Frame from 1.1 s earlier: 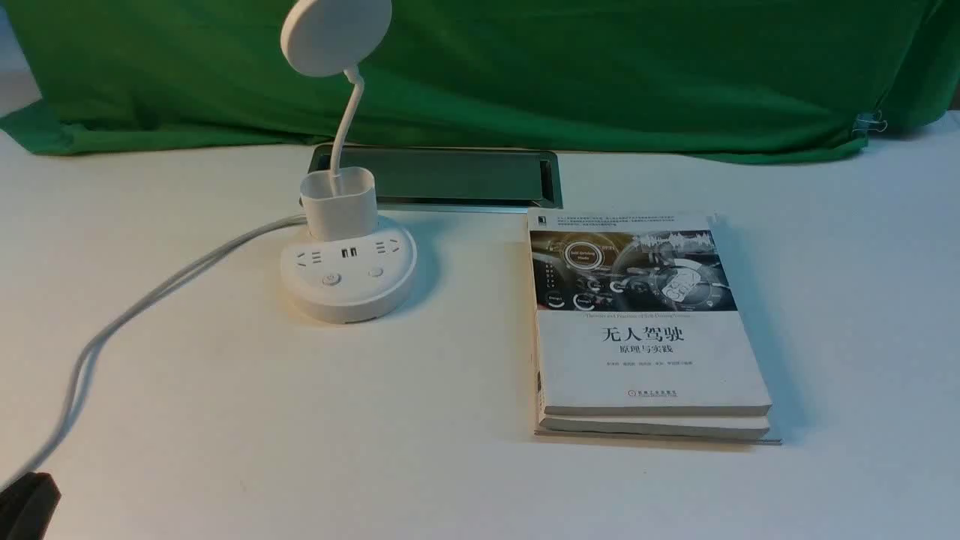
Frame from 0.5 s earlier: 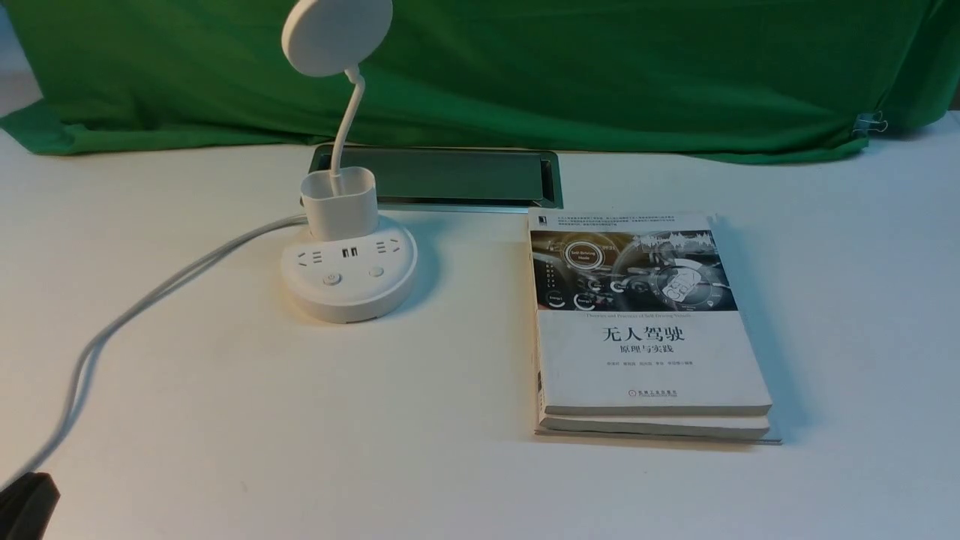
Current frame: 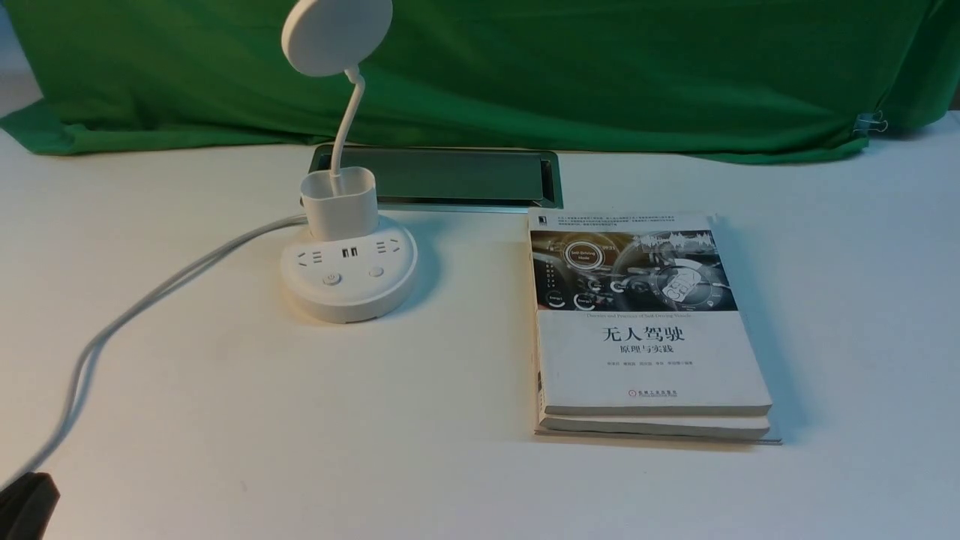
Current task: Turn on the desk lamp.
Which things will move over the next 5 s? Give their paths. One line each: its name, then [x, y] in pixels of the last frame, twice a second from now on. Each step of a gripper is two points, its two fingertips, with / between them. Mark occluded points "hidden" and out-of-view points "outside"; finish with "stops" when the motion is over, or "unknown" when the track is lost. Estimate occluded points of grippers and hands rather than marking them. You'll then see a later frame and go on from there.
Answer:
robot's left gripper: [36, 483]/[36, 483] outside outside [150, 292]/[150, 292] [337, 291]/[337, 291] [376, 254]/[376, 254] [382, 251]/[382, 251] [383, 262]/[383, 262] [379, 232]/[379, 232] [318, 268]/[318, 268] [133, 342]/[133, 342]

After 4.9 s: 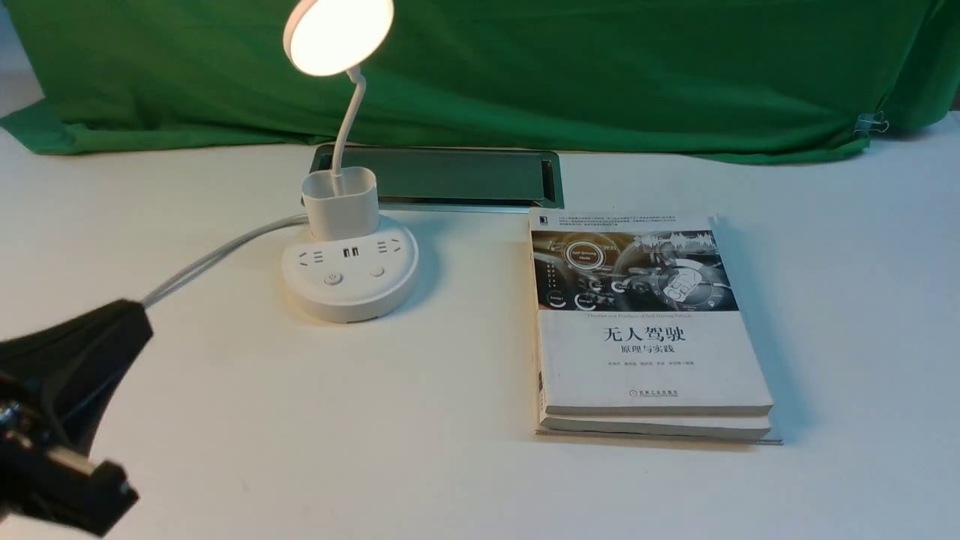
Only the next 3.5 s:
robot's left gripper: [146, 316]/[146, 316] [160, 471]/[160, 471] outside [48, 488]/[48, 488] stops

